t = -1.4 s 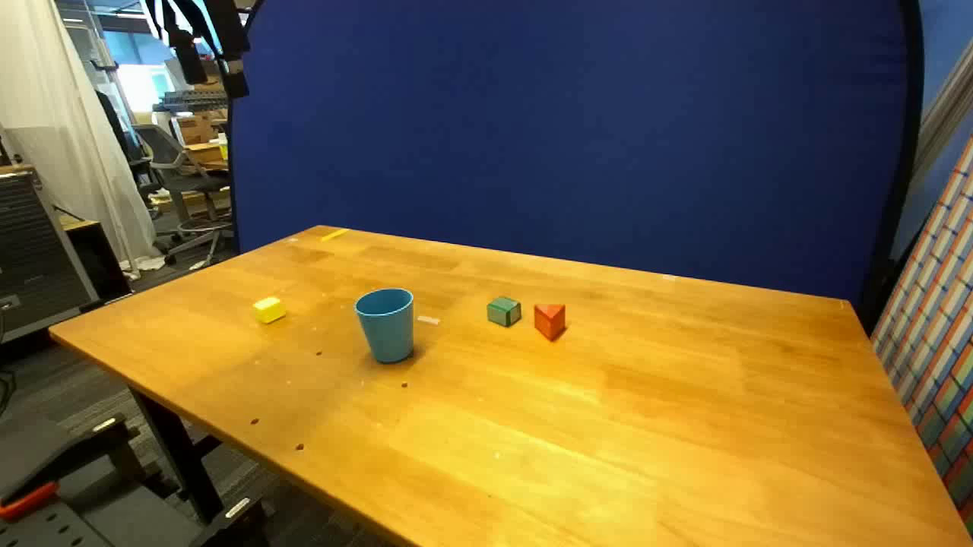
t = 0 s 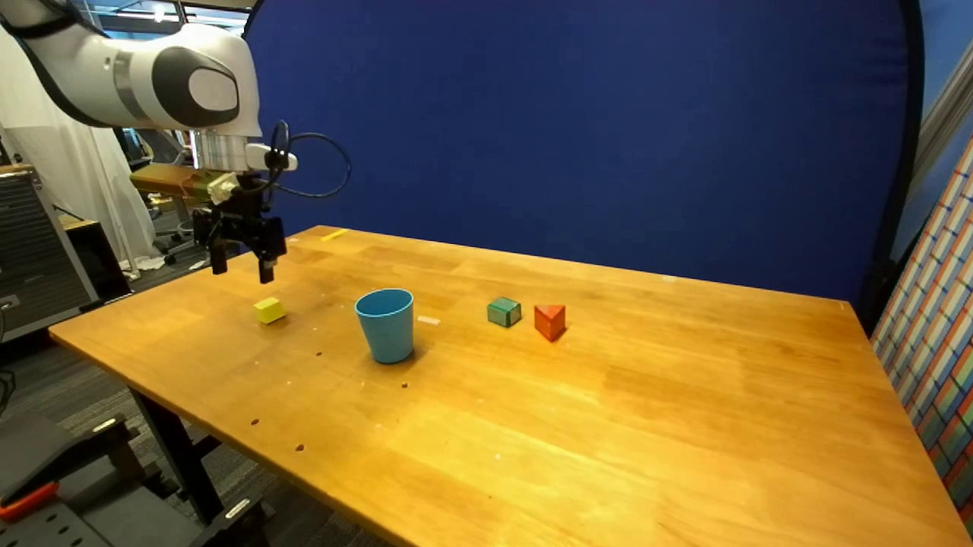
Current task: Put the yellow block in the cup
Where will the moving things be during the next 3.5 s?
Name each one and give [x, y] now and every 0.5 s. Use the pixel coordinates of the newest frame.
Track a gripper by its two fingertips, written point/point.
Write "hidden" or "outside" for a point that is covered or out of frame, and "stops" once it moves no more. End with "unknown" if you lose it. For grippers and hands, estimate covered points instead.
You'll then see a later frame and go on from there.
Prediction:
yellow block: [269, 310] [269, 310] [269, 310] [269, 310] [271, 314] [293, 302] [344, 251] [371, 246]
gripper: [266, 281]/[222, 273] [291, 291]/[253, 285] [306, 290]/[276, 284] [295, 300]/[273, 291] [283, 312]/[273, 306] [299, 307]/[293, 302] [355, 243]/[349, 241] [382, 251]/[377, 248]

